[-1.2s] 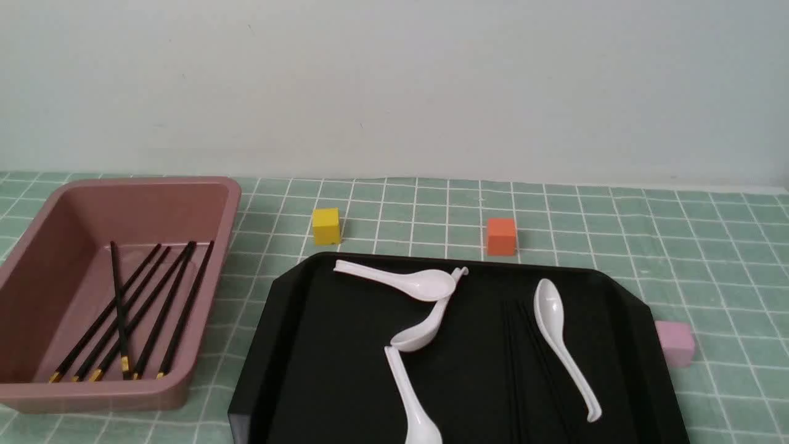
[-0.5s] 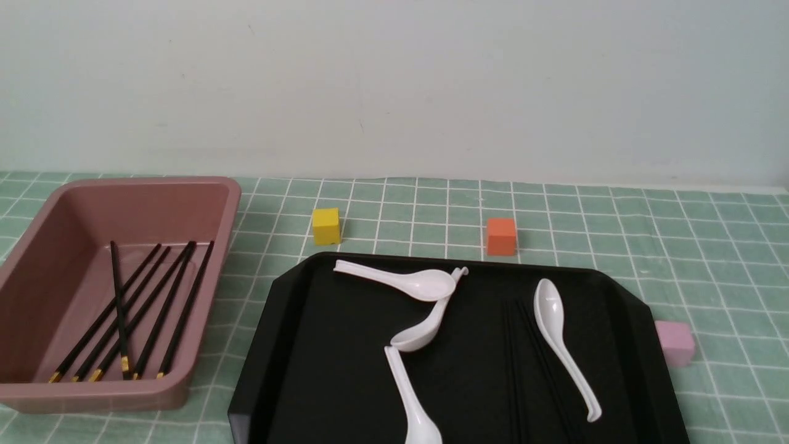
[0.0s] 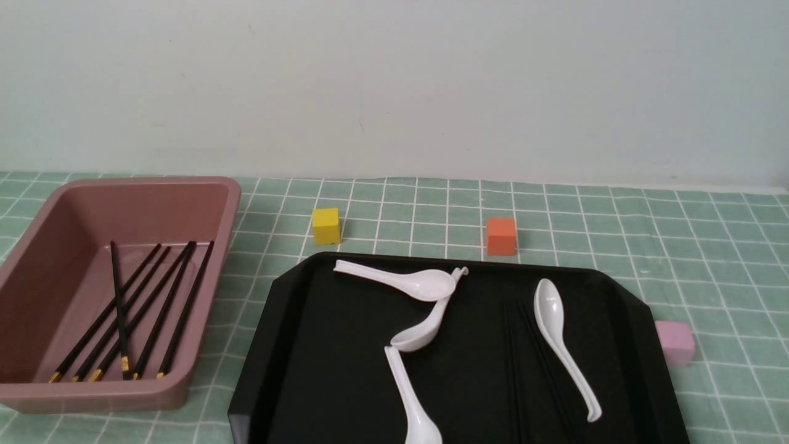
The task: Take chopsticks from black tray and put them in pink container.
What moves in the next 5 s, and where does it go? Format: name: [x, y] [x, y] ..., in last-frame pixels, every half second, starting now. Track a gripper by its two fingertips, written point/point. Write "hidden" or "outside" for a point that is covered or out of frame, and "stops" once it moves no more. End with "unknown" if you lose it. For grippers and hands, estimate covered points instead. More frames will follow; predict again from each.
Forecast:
pair of black chopsticks with gold bands: [513, 377] [513, 377] [513, 377] [513, 377] [513, 377] [513, 377] [510, 377] [453, 339] [226, 146] [138, 218] [142, 310]
robot's right gripper: outside outside outside outside outside [505, 443]/[537, 443] outside [511, 419]/[527, 416] [240, 208]/[256, 209] [92, 268]/[108, 266] [101, 307]/[133, 298]

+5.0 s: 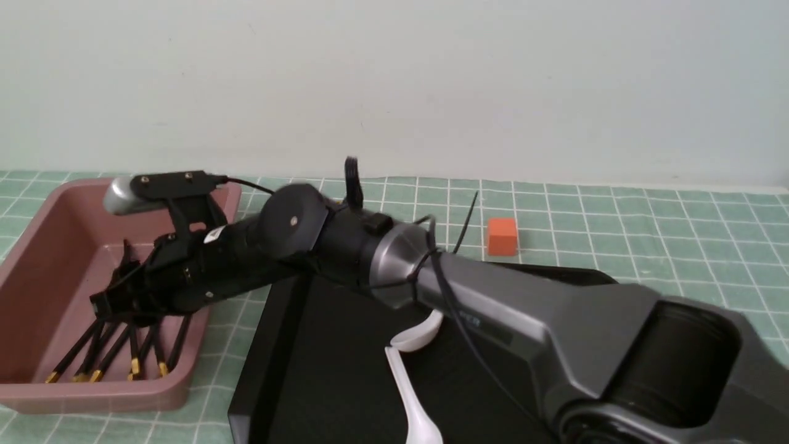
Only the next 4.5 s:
robot's right gripper: [101, 307]/[133, 298] [298, 154]/[311, 152] outside outside outside outside outside outside stops

